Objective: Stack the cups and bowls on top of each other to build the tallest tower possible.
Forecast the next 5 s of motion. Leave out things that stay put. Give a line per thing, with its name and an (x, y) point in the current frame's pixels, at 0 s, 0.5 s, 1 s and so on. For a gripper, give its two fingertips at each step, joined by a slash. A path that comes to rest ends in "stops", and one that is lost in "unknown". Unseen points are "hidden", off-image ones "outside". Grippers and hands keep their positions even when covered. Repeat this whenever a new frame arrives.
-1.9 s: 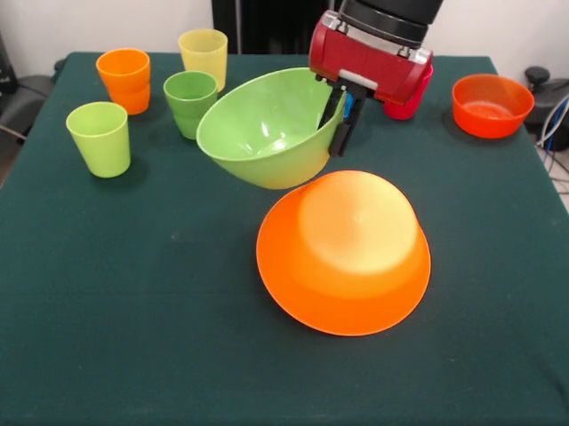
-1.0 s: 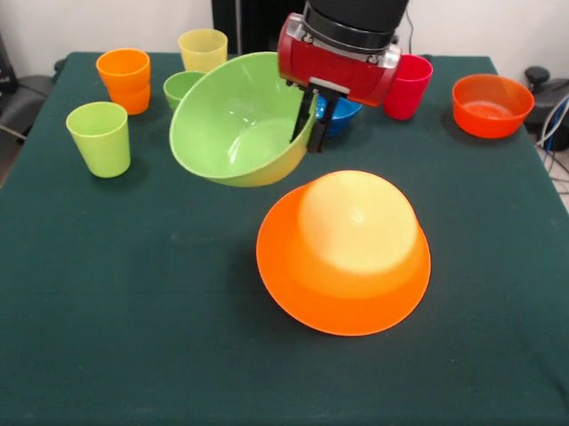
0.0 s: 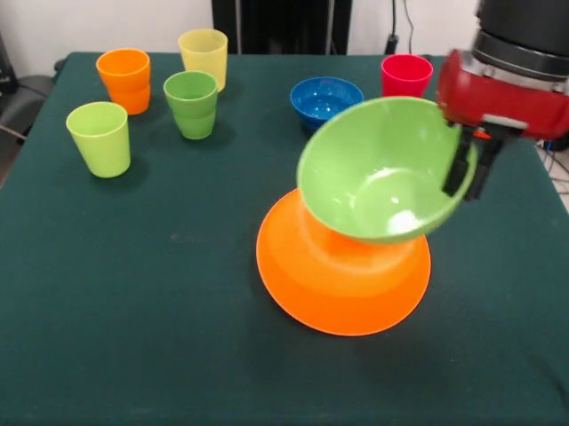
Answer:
large green bowl: (387, 170) (395, 200) (366, 193) (350, 183) (350, 179) (354, 179) (363, 183) (371, 190) (371, 192) (379, 198) (398, 217)
gripper: (462, 195)/(462, 195) (485, 232)/(485, 232) (426, 228)/(426, 228) (408, 219)/(408, 219) (408, 212)/(408, 212) (409, 206)/(409, 206) (421, 213)/(421, 213) (429, 217)/(429, 217) (450, 228)/(417, 215) (458, 228)/(424, 215) (461, 217)/(426, 203)

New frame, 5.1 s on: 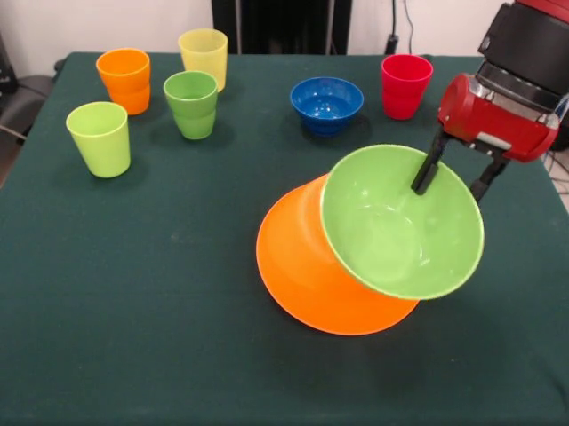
large green bowl: (402, 222) (430, 272) (450, 343) (452, 350) stops
gripper: (466, 207)/(431, 193) (483, 184)/(445, 169) (465, 193)/(427, 178) (454, 217)/(417, 204) (488, 241)/(452, 229) (538, 253)/(500, 238) (522, 266)/(488, 246) (505, 290)/(473, 267) (555, 320)/(513, 295) (544, 322)/(501, 295) (474, 313)/(441, 286)

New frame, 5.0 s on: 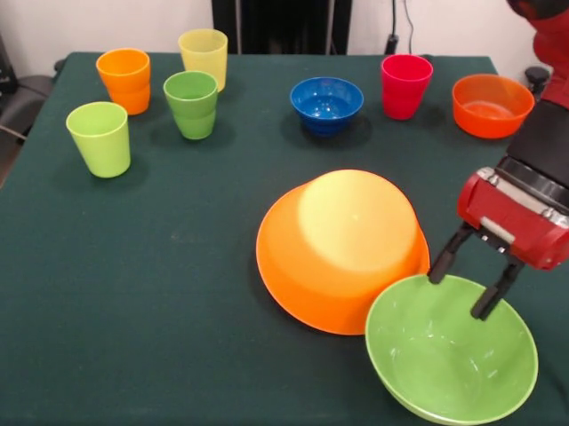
large green bowl: (452, 350) (468, 327) (482, 299) (475, 305) (459, 322) (459, 322) (459, 322) (460, 321) stops
gripper: (475, 313)/(442, 286) (460, 305)/(433, 280) (466, 299)/(440, 274) (469, 281)/(443, 255) (480, 233)/(456, 204) (487, 254)/(460, 224) (471, 288)/(444, 259) (455, 295)/(430, 267) (456, 295)/(431, 267) (464, 294)/(439, 266) (474, 290)/(448, 262)

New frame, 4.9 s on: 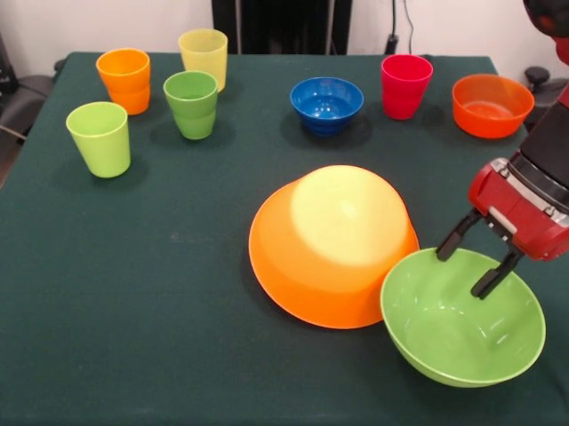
large green bowl: (463, 318) (463, 318) (463, 318) (463, 318) (461, 317) (461, 317) (463, 315) (475, 312) (496, 313) (535, 279) (562, 223)
gripper: (472, 292)/(446, 263) (478, 278)/(451, 250) (472, 268)/(446, 239) (452, 258)/(430, 231) (436, 253)/(416, 226) (448, 263)/(426, 238) (450, 266)/(429, 241) (443, 259)/(443, 259) (450, 265)/(450, 265) (474, 241)/(474, 241) (509, 164)/(509, 164)

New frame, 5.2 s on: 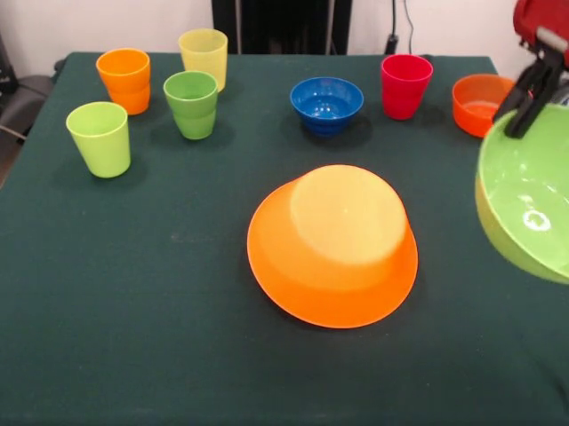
large green bowl: (567, 194) (455, 155) (346, 144) (356, 150) (360, 146) (356, 157) (353, 171) (365, 174) (346, 178) (329, 186) (339, 195)
gripper: (507, 129)/(507, 129) (388, 72)/(388, 72) (277, 77)/(277, 77) (304, 93)/(304, 93) (313, 89)/(313, 89) (291, 113)/(291, 113) (295, 122)/(295, 122) (308, 129)/(308, 129) (288, 134)/(288, 134) (273, 144)/(273, 144) (287, 154)/(287, 154)

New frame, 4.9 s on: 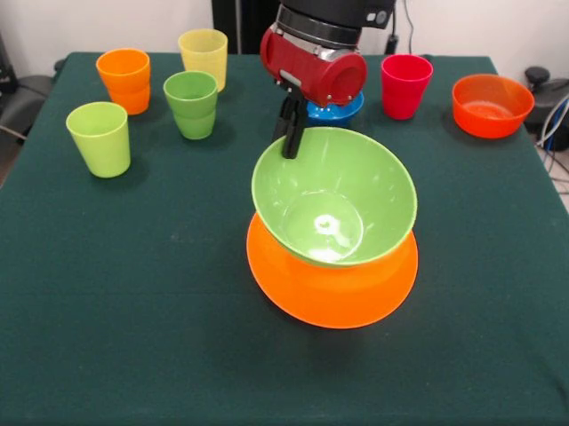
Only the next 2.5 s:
large green bowl: (334, 197) (357, 188) (362, 190) (366, 196) (373, 206) (384, 225)
gripper: (284, 153)/(284, 153) (303, 147)/(303, 147) (312, 146)/(308, 144) (322, 154)/(298, 137) (323, 152)/(298, 135) (325, 141)/(299, 125)

